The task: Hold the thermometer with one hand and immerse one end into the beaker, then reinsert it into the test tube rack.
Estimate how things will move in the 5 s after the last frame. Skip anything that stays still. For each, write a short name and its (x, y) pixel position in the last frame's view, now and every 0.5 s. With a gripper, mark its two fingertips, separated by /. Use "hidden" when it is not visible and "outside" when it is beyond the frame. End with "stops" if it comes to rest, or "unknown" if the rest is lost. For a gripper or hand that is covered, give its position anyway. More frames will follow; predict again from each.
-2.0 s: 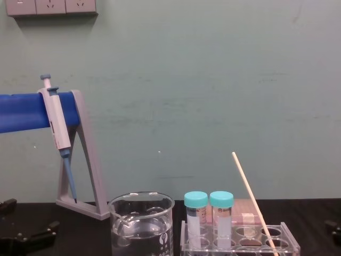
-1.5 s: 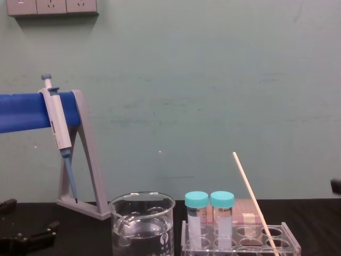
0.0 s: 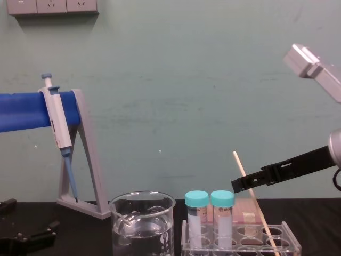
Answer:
thin wooden stick (thermometer): (257, 210) (257, 210) (257, 210) (257, 210) (258, 209) (261, 204) (267, 177) (259, 129) (212, 87) (158, 98) (144, 144)
right black gripper: (233, 187)/(240, 184) (232, 189)/(239, 186) (231, 191)/(239, 188) (231, 191)/(239, 187) (236, 192)/(240, 189) (243, 183)/(245, 181) (250, 154)/(252, 152) (244, 104)/(247, 103) (197, 61)/(199, 61) (143, 74)/(145, 72) (130, 121)/(133, 118)

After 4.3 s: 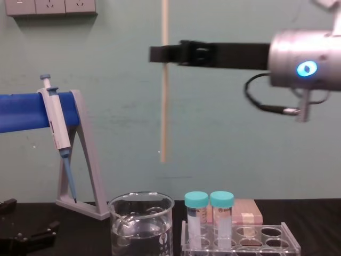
thin wooden stick (thermometer): (165, 79) (147, 126) (145, 169) (143, 184) stops
right black gripper: (150, 54)/(152, 53) (133, 103)/(135, 101) (131, 145)/(134, 142) (129, 159)/(132, 156) stops

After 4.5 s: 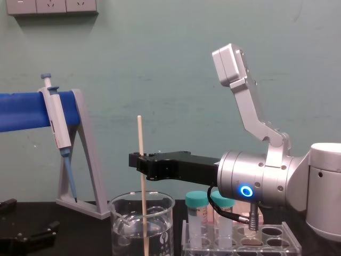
thin wooden stick (thermometer): (143, 186) (143, 186) (143, 186) (143, 186) (143, 186) (143, 186) (143, 186) (143, 185) (141, 153) (201, 97) (261, 78)
right black gripper: (129, 161)/(132, 158) (129, 161)/(132, 158) (129, 161)/(132, 158) (129, 161)/(132, 158) (129, 161)/(132, 158) (129, 161)/(132, 158) (129, 161)/(132, 158) (129, 160)/(132, 157) (129, 129)/(131, 127) (190, 69)/(193, 68) (249, 53)/(252, 52)

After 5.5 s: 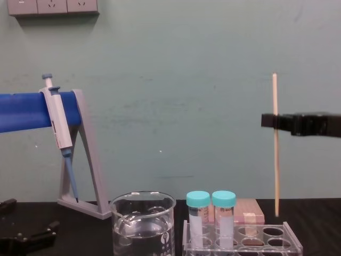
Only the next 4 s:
thin wooden stick (thermometer): (276, 145) (271, 162) (267, 180) (266, 191) (267, 199) (262, 202) (263, 209) stops
right black gripper: (262, 121)/(264, 119) (257, 138)/(260, 136) (253, 155)/(257, 153) (252, 168)/(256, 165) (253, 177)/(257, 174) (248, 180)/(262, 177) (244, 172)/(266, 169) (272, 145)/(306, 139) (294, 185)/(332, 182)

